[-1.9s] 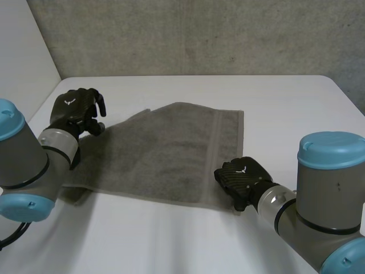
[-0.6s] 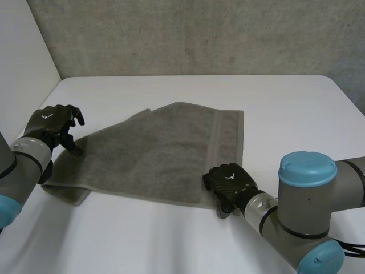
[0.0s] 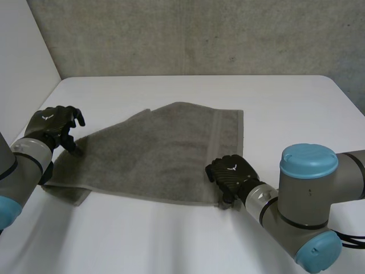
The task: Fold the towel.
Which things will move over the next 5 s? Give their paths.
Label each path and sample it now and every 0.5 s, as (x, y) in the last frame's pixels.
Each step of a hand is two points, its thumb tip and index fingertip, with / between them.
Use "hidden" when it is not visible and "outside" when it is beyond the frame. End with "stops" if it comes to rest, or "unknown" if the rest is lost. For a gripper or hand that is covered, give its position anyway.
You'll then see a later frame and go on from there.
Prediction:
gray towel: (160, 156) (161, 151) (163, 150) (166, 154) (166, 154) (166, 154) (166, 154) (166, 154) (166, 153) (166, 151) (169, 149)
left hand: (80, 154)/(83, 125) (80, 154)/(83, 125) (81, 154)/(83, 125) (82, 155)/(84, 126) (82, 155)/(84, 126) (82, 155)/(84, 126) (82, 155)/(84, 126) (82, 155)/(84, 126) (82, 156)/(84, 127) (83, 157)/(86, 128) (89, 174)/(100, 138)
right hand: (225, 205)/(212, 180) (239, 191)/(228, 171) (246, 189)/(236, 170) (246, 201)/(234, 178) (249, 207)/(236, 182) (247, 199)/(236, 177) (241, 206)/(229, 184) (238, 205)/(226, 184) (238, 200)/(228, 182) (240, 193)/(231, 178) (257, 172)/(249, 157)

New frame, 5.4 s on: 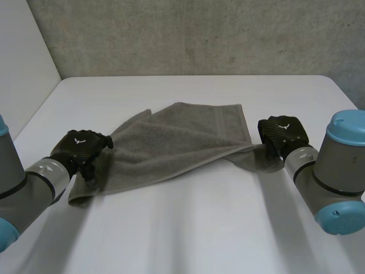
gray towel: (172, 147) (176, 147) (177, 147) (178, 147) (183, 145) (187, 144) (189, 73) (184, 92) (182, 127) (185, 133) (185, 133)
left hand: (94, 187)/(111, 147) (82, 189)/(100, 157) (84, 185)/(98, 161) (87, 181)/(96, 164) (84, 148)/(93, 135) (81, 111)/(89, 99) outside (80, 140)/(86, 130) (79, 142)/(86, 130) stops
right hand: (270, 156)/(263, 142) (281, 153)/(274, 140) (280, 156)/(273, 142) (278, 158)/(271, 144) (278, 136)/(269, 124) (278, 110)/(267, 99) (280, 49)/(272, 33) (284, 106)/(274, 93) (281, 163)/(270, 151) (278, 179)/(266, 167) (276, 184)/(264, 168)

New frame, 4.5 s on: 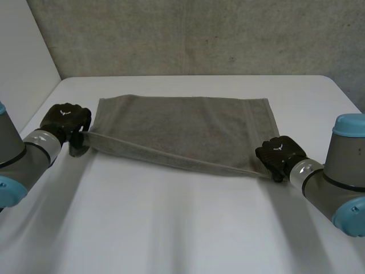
gray towel: (185, 133) (185, 133) (186, 127) (191, 127) (199, 155) (200, 162) (200, 161) (208, 162) (221, 164) (235, 166) (221, 170)
left hand: (77, 145)/(85, 131) (77, 145)/(85, 131) (75, 144)/(84, 130) (66, 149)/(78, 133) (72, 156)/(87, 137) (94, 151)/(109, 125) (104, 148)/(119, 105) (104, 152)/(119, 100) (103, 159)/(117, 105) (102, 166)/(116, 110) (103, 168)/(117, 112)
right hand: (278, 179)/(266, 167) (276, 184)/(264, 168) (292, 164)/(280, 147) (325, 138)/(312, 120) (334, 145)/(318, 125) (311, 146)/(298, 125) (304, 156)/(288, 123) (298, 154)/(278, 116) (281, 137)/(262, 105) (265, 121)/(245, 95) (217, 166)/(188, 130)

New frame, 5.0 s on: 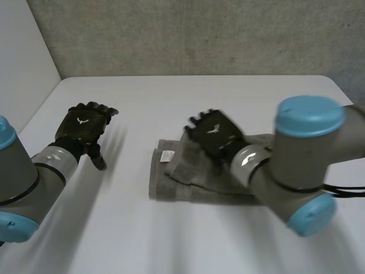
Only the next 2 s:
gray towel: (221, 170) (228, 172) (235, 173) (223, 171) (201, 169)
left hand: (103, 168)/(117, 112) (105, 171)/(120, 115) (107, 173)/(122, 117) (113, 159)/(126, 100) (122, 139)/(132, 74)
right hand: (217, 166)/(188, 130) (263, 178)/(240, 151) (292, 183)/(276, 162) (247, 188)/(228, 166) (172, 200)/(148, 177)

